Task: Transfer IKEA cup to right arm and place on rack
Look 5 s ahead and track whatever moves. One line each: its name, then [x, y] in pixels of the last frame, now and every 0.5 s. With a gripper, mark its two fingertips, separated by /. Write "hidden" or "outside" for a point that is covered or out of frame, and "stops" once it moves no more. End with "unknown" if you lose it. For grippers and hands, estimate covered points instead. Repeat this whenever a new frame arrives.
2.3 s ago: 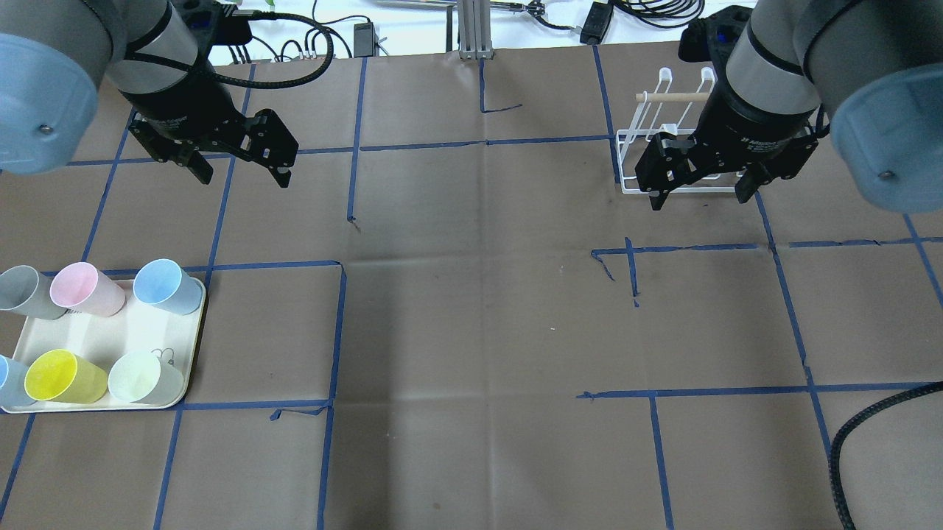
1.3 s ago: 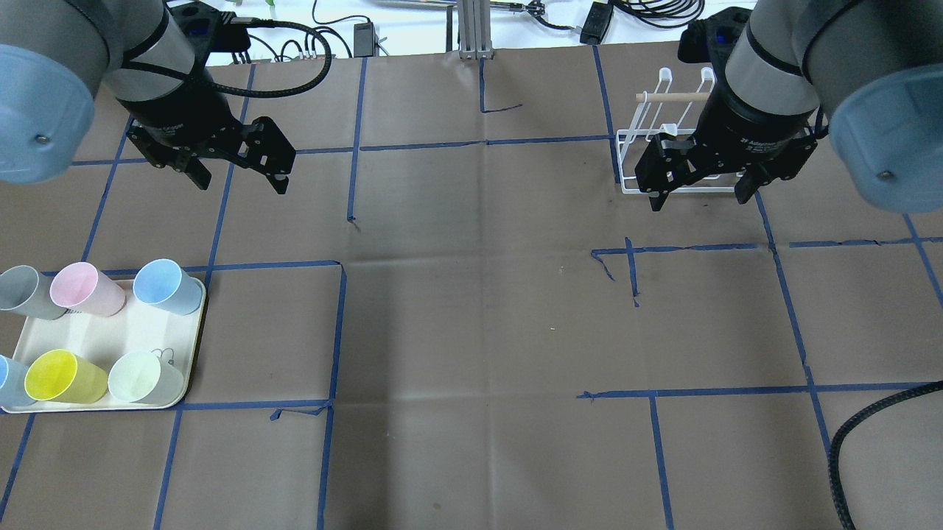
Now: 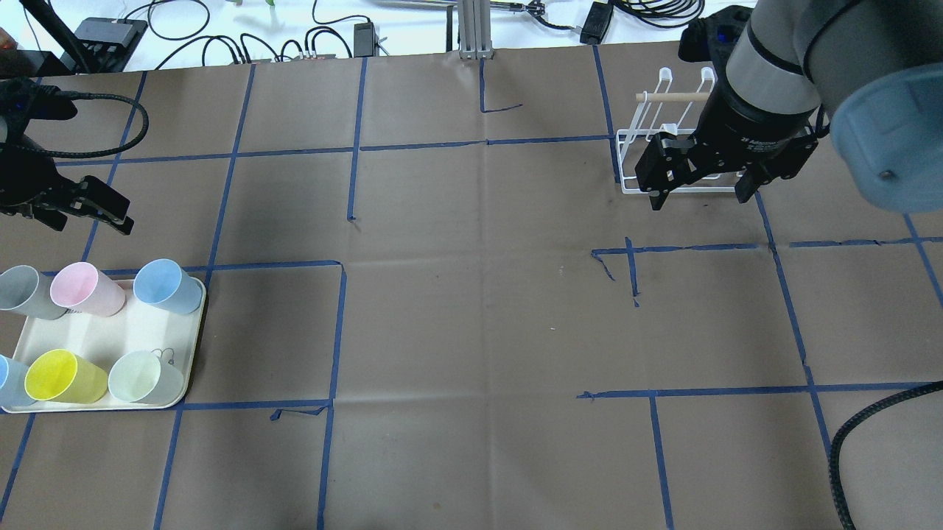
light blue cup: [168, 287] [168, 287] [168, 287] [168, 287] [168, 287] [154, 281] [134, 272] [115, 263] [110, 204] [122, 141] [190, 82]
robot's left gripper: [66, 224]/[128, 228] [97, 253]/[155, 249] [131, 279]/[185, 273] [142, 283]/[195, 277] [153, 281]/[204, 276] [168, 282]/[199, 280] [183, 287]/[185, 286] [142, 260]/[144, 260] [101, 200]/[103, 200] [135, 113]/[137, 113] [195, 78]/[197, 78]

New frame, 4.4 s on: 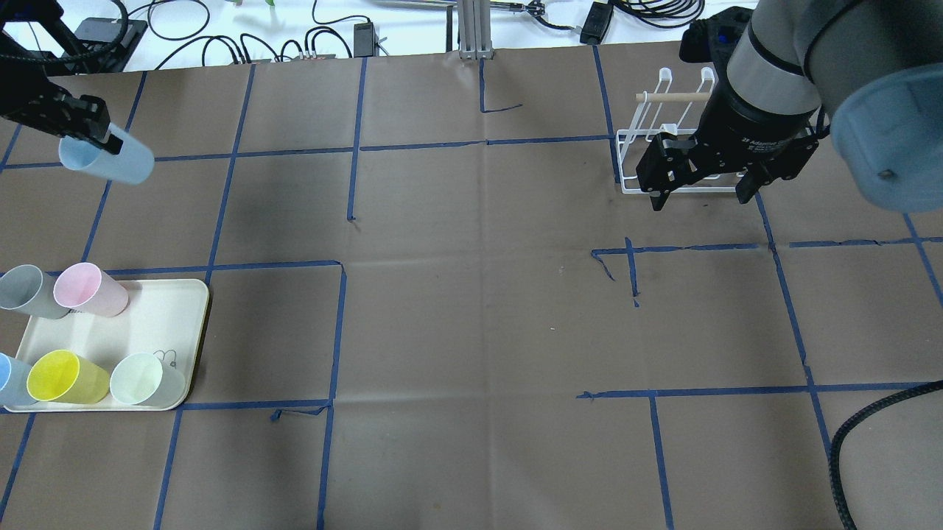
light blue cup: [108, 153] [176, 94] [248, 73] [315, 93] [371, 113] [421, 129] [457, 141] [461, 144] [465, 147] [472, 151] [477, 154]
robot's left gripper: [126, 128]/[127, 128] [180, 80]/[181, 81] [250, 84]/[251, 85] [313, 112]/[314, 112] [366, 124]/[367, 125] [430, 145]/[431, 146] [460, 171]/[461, 173] [460, 172]/[461, 173] [462, 172]/[463, 173] [473, 177]/[474, 178] [478, 179]/[479, 180]
robot's right gripper: [656, 204]/[734, 199] [656, 205]/[734, 199] [658, 194]/[736, 189] [628, 92]/[698, 109] [586, 56]/[634, 104] [562, 60]/[577, 128] [563, 90]/[566, 157] [547, 111]/[552, 174] [520, 126]/[529, 188] [497, 128]/[508, 189] [487, 121]/[498, 183]

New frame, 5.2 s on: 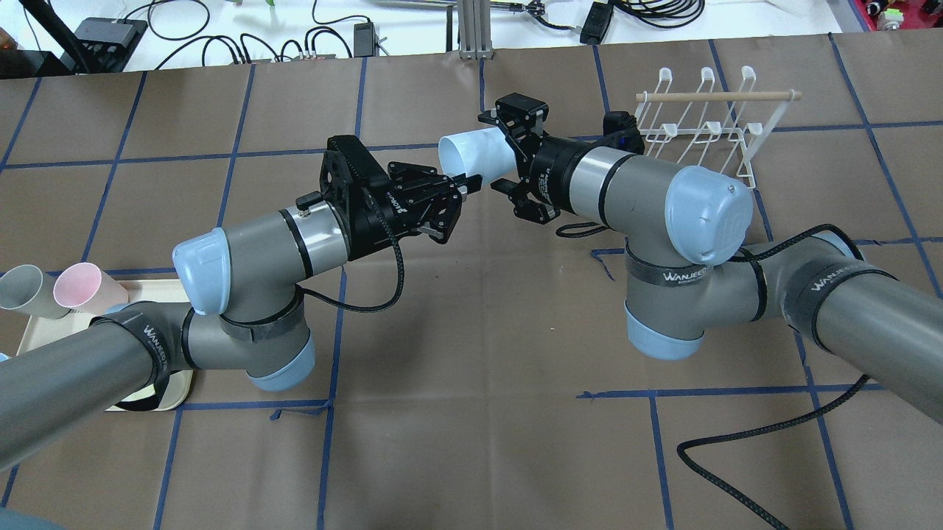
light blue cup: [477, 155] [477, 155] [477, 155] [480, 148] [484, 139] [488, 130] [530, 105] [597, 71] [646, 49] [684, 32] [678, 38]
robot's left gripper: [478, 179]/[479, 180] [478, 178]/[479, 179] [479, 177]/[480, 178] [478, 176]/[480, 177] [466, 165]/[487, 185] [431, 149]/[472, 182] [354, 131]/[396, 152] [283, 145]/[333, 144] [251, 168]/[309, 163] [206, 176]/[277, 171] [186, 208]/[260, 204]
robot's right gripper: [485, 119]/[495, 180] [483, 117]/[494, 178] [480, 120]/[490, 177] [478, 126]/[486, 170] [479, 125]/[487, 169] [481, 113]/[489, 157] [528, 67]/[540, 108] [597, 30]/[630, 48] [649, 2]/[690, 3] outside [662, 6]/[703, 2]

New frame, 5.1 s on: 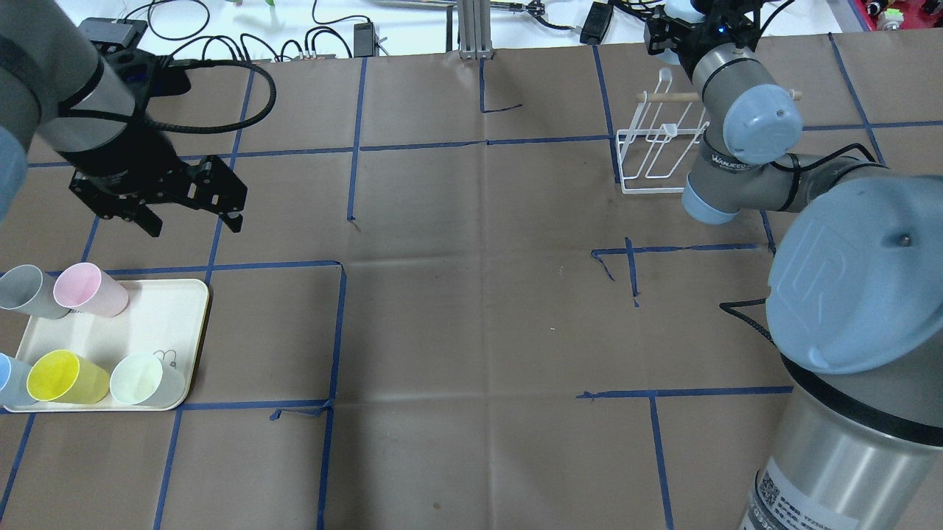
light blue cup: [676, 40] [666, 57] [661, 72] [656, 87] [657, 89] [659, 90] [660, 90] hidden [660, 90] stops
off-white cup: [146, 378] [146, 378] [146, 378] [146, 378] [146, 378] [146, 378] [146, 378] [141, 378] [119, 365] [91, 310] [60, 217]
robot's left gripper: [173, 221]/[247, 217] [85, 312]/[157, 305] [48, 373]/[120, 369] [70, 384]/[137, 381] [104, 388]/[165, 385] [119, 391]/[177, 387] [129, 387]/[184, 385] [143, 385]/[172, 384] [147, 370]/[149, 370] [103, 296]/[105, 296] [72, 167]/[73, 167]
robot's right gripper: [660, 9]/[701, 4] [648, 28]/[687, 24] [648, 36]/[687, 32] [645, 43]/[689, 38] [641, 43]/[695, 38] [641, 21]/[698, 14] outside outside/[603, 7] outside/[564, 44] [524, 3]/[535, 62] [521, 5]/[523, 68]

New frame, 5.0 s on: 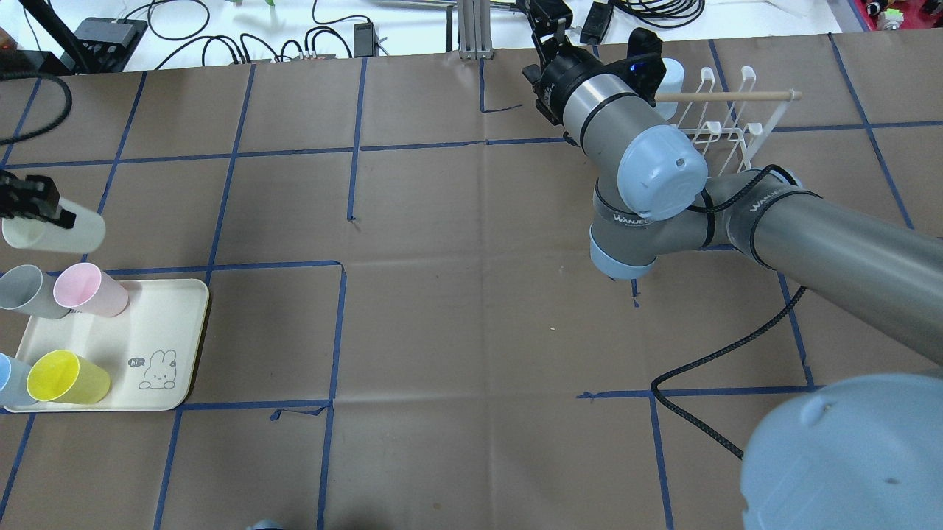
off-white cup: [55, 227] [138, 93] [240, 53] [312, 61] [369, 91] [394, 99] [451, 109] [449, 104] stops
robot's left gripper: [70, 175]/[71, 175] [136, 90]/[137, 90] [235, 67]/[236, 67] [312, 77]/[313, 78] [369, 110]/[370, 111] [420, 127]/[421, 128] [456, 132]/[458, 133] [454, 126]/[455, 127] stops
robot's right gripper: [521, 4]/[524, 67] [516, 9]/[519, 72] [517, 8]/[520, 71] [518, 8]/[521, 71] [519, 16]/[522, 78] [505, 52]/[511, 110] [486, 61]/[493, 119] [483, 65]/[491, 123] [476, 64]/[484, 123] [466, 61]/[474, 120] [461, 59]/[469, 118]

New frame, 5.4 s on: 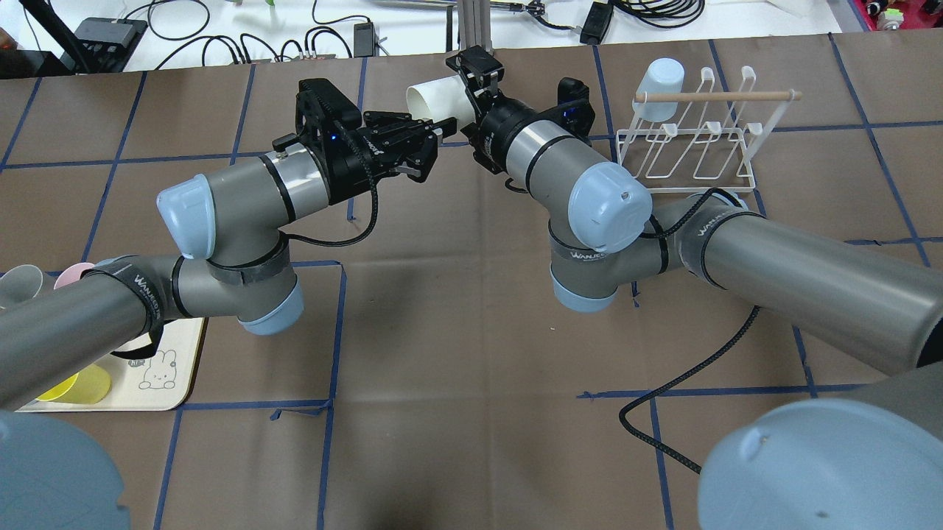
off-white cup: [443, 102] [442, 101] [439, 100] [435, 102] [431, 103] [429, 103] [467, 79] [531, 58] hidden hidden hidden
robot's left gripper: [453, 122]/[454, 123] [453, 121]/[454, 122] [451, 119]/[454, 121] [442, 111]/[461, 126] [432, 107]/[464, 129] [382, 90]/[421, 116] [316, 81]/[351, 104] [273, 72]/[315, 73] [258, 116]/[308, 106] [246, 158]/[305, 149] [211, 173]/[281, 163]
robot's right gripper: [454, 62]/[463, 120] [449, 66]/[458, 120] [447, 66]/[455, 111] [446, 64]/[453, 105] [440, 65]/[447, 103] [434, 64]/[442, 102] [466, 39]/[472, 78] [533, 12]/[545, 46] outside/[624, 11] outside outside

